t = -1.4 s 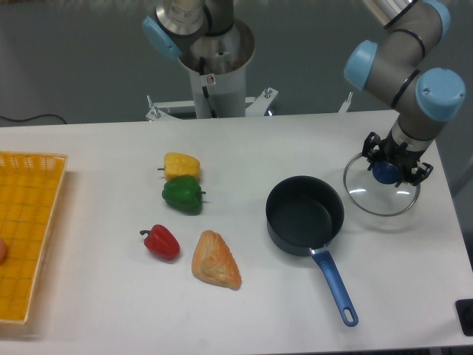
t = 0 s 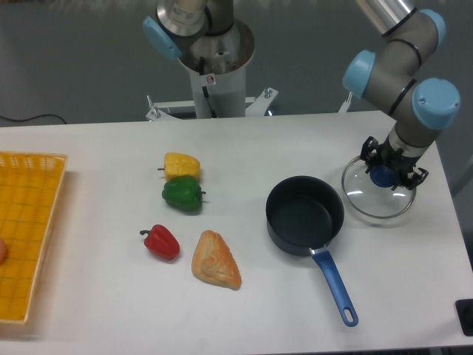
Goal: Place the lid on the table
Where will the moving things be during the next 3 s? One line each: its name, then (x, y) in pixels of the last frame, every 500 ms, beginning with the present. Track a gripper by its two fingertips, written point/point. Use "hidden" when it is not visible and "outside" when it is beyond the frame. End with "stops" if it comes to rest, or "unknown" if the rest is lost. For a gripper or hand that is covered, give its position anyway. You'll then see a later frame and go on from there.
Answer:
gripper: (387, 184)/(374, 176) (383, 186)/(370, 177) (381, 186)/(368, 178) (380, 187)/(367, 179) (384, 190)/(363, 175) (387, 192)/(360, 173) (397, 197)/(364, 174)

